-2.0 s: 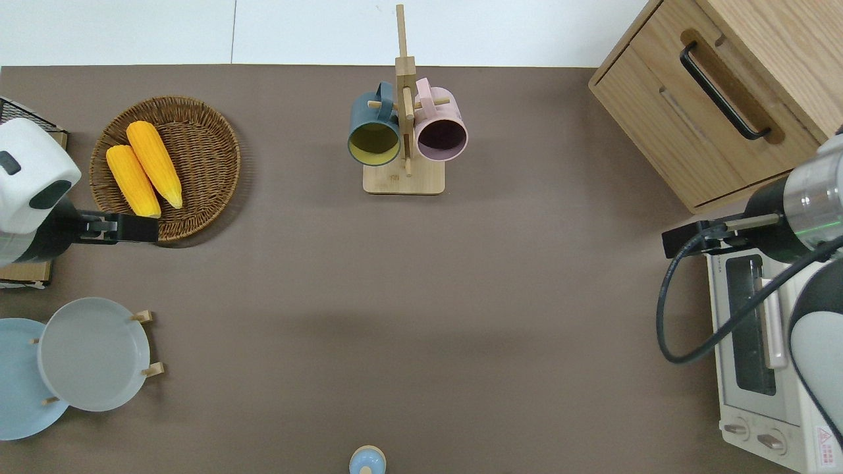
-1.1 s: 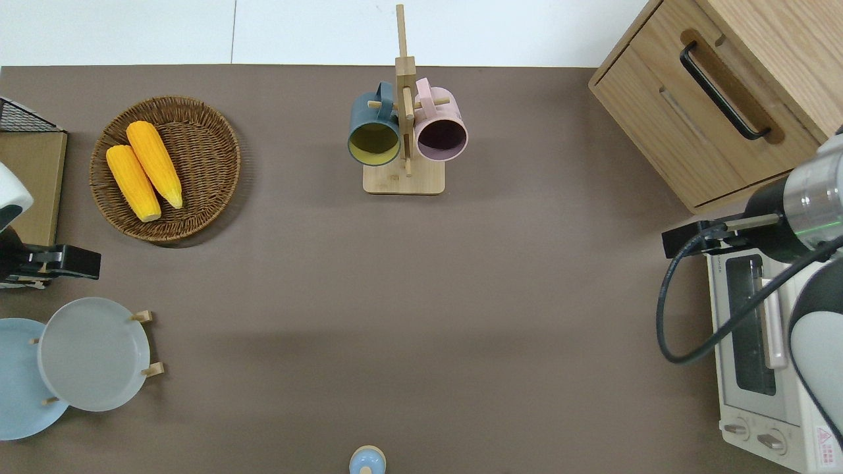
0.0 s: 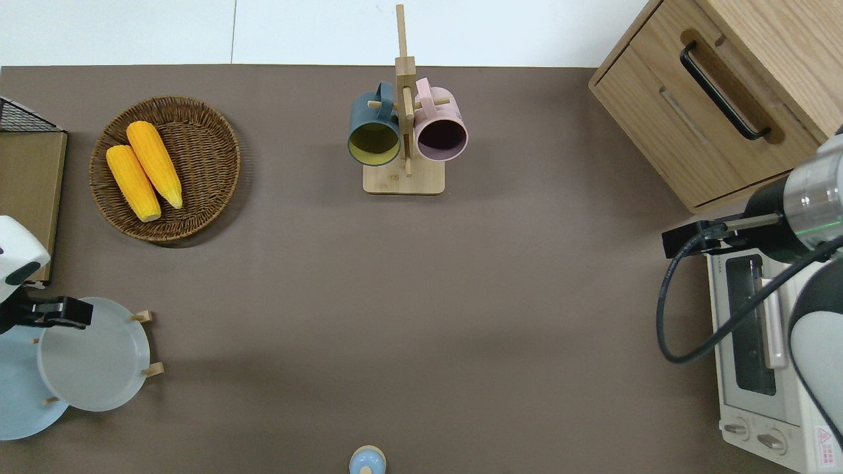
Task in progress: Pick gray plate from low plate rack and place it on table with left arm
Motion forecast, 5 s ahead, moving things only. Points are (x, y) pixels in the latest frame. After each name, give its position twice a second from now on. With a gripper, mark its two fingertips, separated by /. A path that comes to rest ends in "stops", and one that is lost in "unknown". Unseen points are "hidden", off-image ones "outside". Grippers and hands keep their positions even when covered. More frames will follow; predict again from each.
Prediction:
gray plate: (93, 354) (93, 354) (93, 354) (93, 354) (93, 354) (93, 353) (86, 355) (70, 355) (74, 352) (93, 349) (137, 344)
robot's left gripper: (80, 322)/(8, 325) (88, 335)/(18, 335) (87, 342)/(20, 341) (95, 344)/(31, 344) (85, 345)/(45, 345) (72, 344)/(63, 344) (67, 345)/(61, 345) (43, 344)/(36, 344) (32, 341)/(25, 341) (64, 338)/(58, 339) (108, 335)/(102, 336)

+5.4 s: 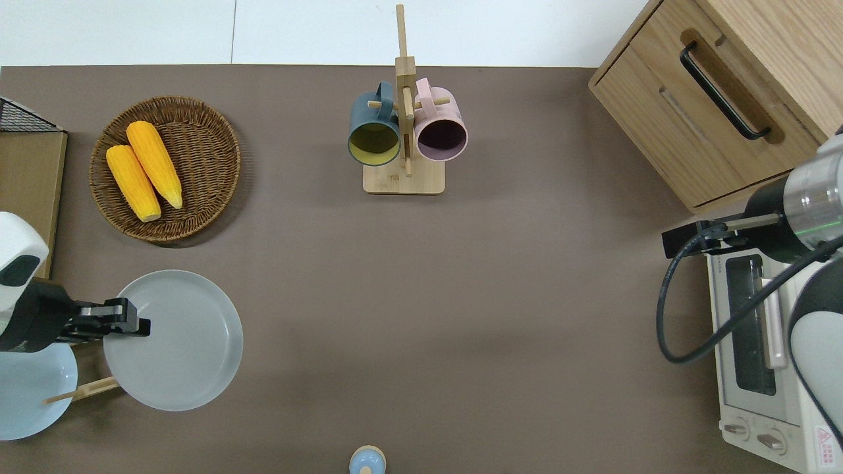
gray plate: (173, 340) (192, 340) (190, 348) (201, 350) (215, 350) (228, 350) (233, 349) (237, 348) (240, 347) stops
robot's left gripper: (148, 328)/(143, 329) (167, 327)/(163, 327) (166, 334)/(163, 334) (180, 338)/(176, 338) (195, 338)/(192, 338) (208, 338)/(205, 338) (217, 337)/(214, 337) (217, 335)/(213, 335) (226, 334)/(196, 333) (220, 323)/(186, 322) (184, 298)/(141, 299)

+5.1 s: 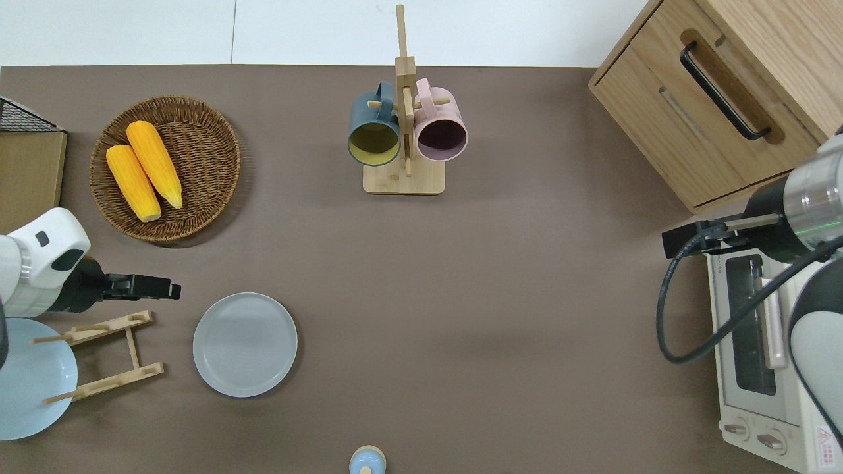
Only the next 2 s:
robot's left gripper: (178, 293)/(134, 295) (124, 264)/(66, 268) (101, 261)/(34, 268) (105, 271)/(37, 279) (99, 270)/(31, 279)

